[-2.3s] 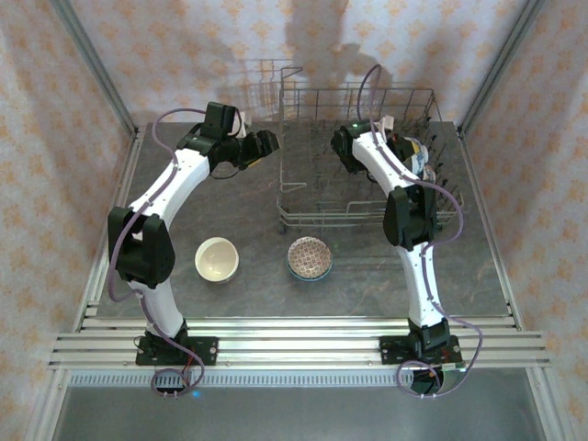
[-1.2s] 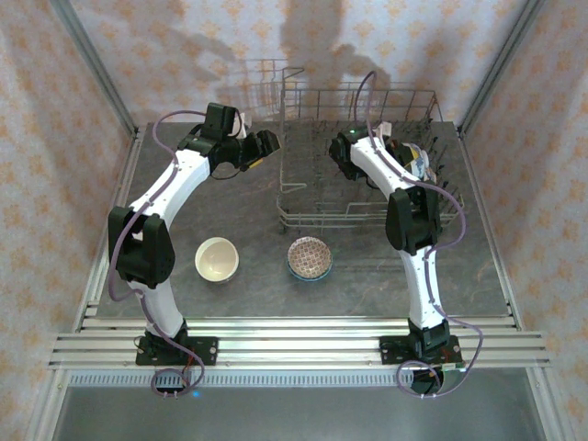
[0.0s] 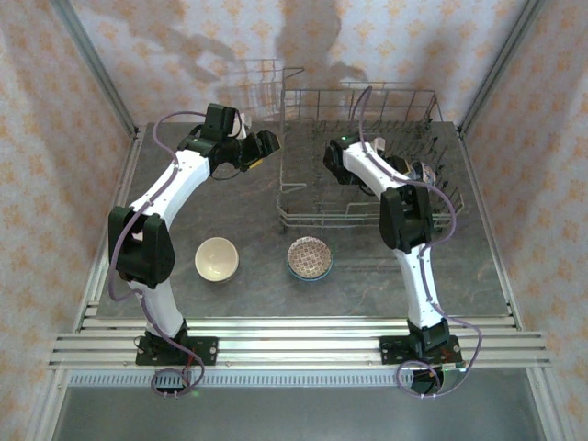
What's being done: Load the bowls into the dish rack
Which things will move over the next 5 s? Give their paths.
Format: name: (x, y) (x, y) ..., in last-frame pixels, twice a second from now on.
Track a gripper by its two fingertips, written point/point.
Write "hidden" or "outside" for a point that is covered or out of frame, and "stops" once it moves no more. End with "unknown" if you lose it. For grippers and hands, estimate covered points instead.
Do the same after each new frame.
robot's left gripper: (262, 158)/(278, 147) (261, 160)/(278, 149) (259, 161)/(276, 150) (244, 163)/(265, 152) (254, 210)/(277, 204) (277, 248)/(296, 247) (282, 253)/(297, 252) (288, 249)/(299, 248) (288, 250)/(301, 249) (283, 253)/(297, 252) (285, 256)/(296, 255)
robot's right gripper: (402, 176)/(409, 170) (401, 177)/(410, 171) (394, 166)/(418, 156) (379, 170)/(409, 163) (375, 182)/(407, 179) (374, 194)/(407, 192) (372, 199)/(404, 199) (370, 199)/(401, 199) stops

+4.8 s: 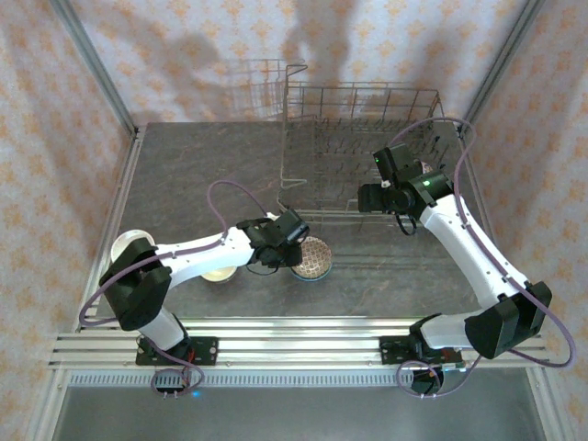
brown lattice-patterned bowl: (310, 257) (311, 257) (313, 257) (315, 254) (315, 247) (315, 237) (314, 227) (316, 224) (316, 223) (314, 199) (314, 172)
robot's left gripper: (283, 257)/(296, 256) (288, 256)/(296, 256) (293, 257)/(294, 257) (294, 253)/(295, 253) (291, 247)/(291, 247) (282, 239)/(282, 239) (291, 222)/(291, 222) (294, 218)/(294, 218) (293, 218)/(294, 218) (285, 202)/(303, 201) (241, 168)/(274, 161)
robot's right gripper: (368, 201)/(399, 200) (368, 201)/(399, 200) (368, 201)/(399, 200) (368, 201)/(399, 200) (364, 201)/(395, 201) (340, 206)/(362, 206) (330, 212)/(346, 211) (327, 213)/(340, 213) (332, 214)/(335, 214) (337, 196)/(337, 196) (331, 173)/(331, 173)

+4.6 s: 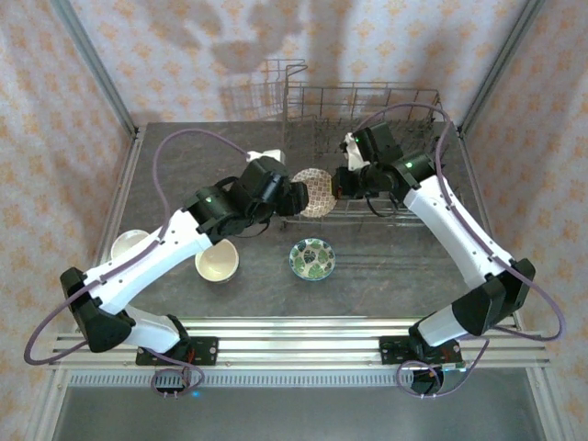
brown lattice-patterned bowl: (313, 193) (314, 167) (315, 140) (360, 133) hidden (402, 144) (404, 155) (405, 161) stops
robot's left gripper: (280, 194)/(302, 192) (227, 162)/(260, 154) (242, 159)/(270, 152) (266, 164)/(289, 158) (281, 167)/(291, 164) (277, 177)/(287, 173) (263, 176)/(284, 170) (258, 174)/(279, 167) (256, 172)/(277, 166) (254, 174)/(276, 168) (253, 176)/(275, 169)
robot's right gripper: (334, 189)/(334, 189) (332, 168)/(332, 168) (336, 134)/(336, 134) (384, 128)/(384, 128) (408, 139)/(408, 139) (410, 140)/(410, 140) (407, 151)/(407, 151) (410, 153)/(410, 153) (407, 156)/(407, 156) stops

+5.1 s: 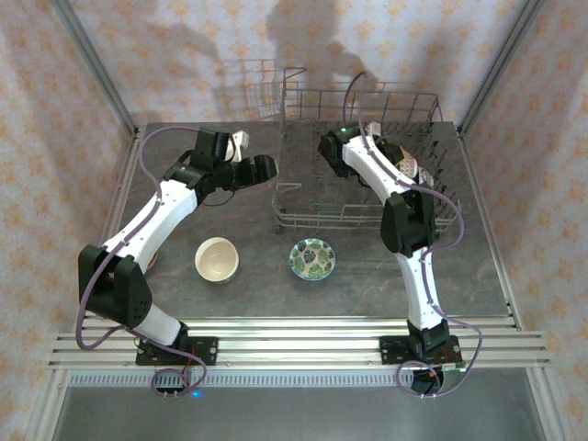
brown lattice-patterned bowl: (403, 164) (400, 165) (401, 166) (403, 166) (406, 166) (408, 165) (407, 165) (406, 164) (404, 166) (400, 169) (395, 181)
robot's left gripper: (253, 177)/(274, 169) (253, 177)/(275, 169) (254, 177)/(275, 169) (254, 177)/(275, 169) (255, 177)/(276, 169) (262, 178)/(280, 170) (267, 178)/(281, 172) (279, 185)/(289, 182) (273, 185)/(282, 181) (263, 184)/(272, 179) (259, 182)/(269, 178)
robot's right gripper: (404, 157)/(405, 156) (402, 158)/(402, 158) (403, 160)/(403, 159) (407, 161)/(407, 161) (411, 164)/(411, 164) (414, 164)/(414, 164) (414, 165)/(414, 165) (413, 164)/(413, 164) (409, 163)/(409, 163) (405, 165)/(407, 165) (390, 183)/(398, 180)

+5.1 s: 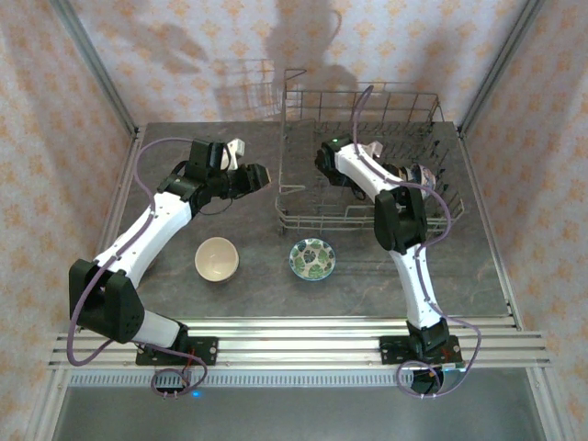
green leaf-patterned bowl: (312, 259) (312, 259) (312, 259) (312, 259) (312, 259) (312, 259) (309, 258) (300, 257) (291, 255) (290, 242) (293, 222)
robot's left gripper: (259, 182)/(268, 178) (257, 185)/(268, 179) (242, 191)/(259, 182) (262, 238)/(284, 233) (275, 260)/(296, 256) (286, 266)/(301, 263) (292, 266)/(299, 264) (291, 265)/(293, 264) (279, 259)/(279, 259) (261, 236)/(261, 236) (270, 221)/(270, 221)
robot's right gripper: (389, 184)/(399, 179) (379, 174)/(400, 166) (367, 172)/(397, 163) (365, 192)/(400, 189) (375, 204)/(412, 204) (372, 204)/(408, 206) (371, 205)/(407, 206) (362, 210)/(396, 212) (352, 212)/(383, 214) (320, 205)/(340, 206) (312, 210)/(325, 210)

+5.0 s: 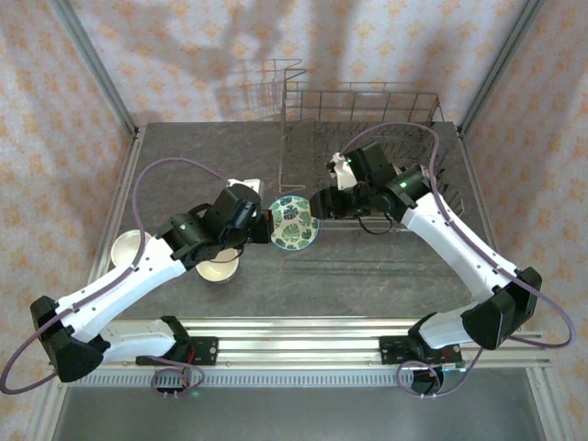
green leaf-patterned bowl: (293, 222) (299, 218) (303, 215) hidden hidden (384, 136) (382, 145) (385, 151) (387, 157) (390, 163) (389, 166)
robot's left gripper: (270, 221)/(270, 221) (276, 217)/(276, 217) (279, 212)/(285, 211) (242, 165)/(261, 158) (236, 186)/(253, 179) (242, 207)/(259, 199) (257, 216)/(275, 211) (269, 225)/(286, 222) (263, 221)/(280, 218) (252, 212)/(270, 208) (248, 215)/(266, 211)
robot's right gripper: (312, 210)/(325, 210) (314, 210)/(320, 209) (325, 209)/(325, 209) (353, 173)/(353, 173) (405, 140)/(405, 140) (391, 138)/(391, 138) (388, 146)/(388, 146) (389, 152)/(389, 152) (390, 159)/(390, 159) stops

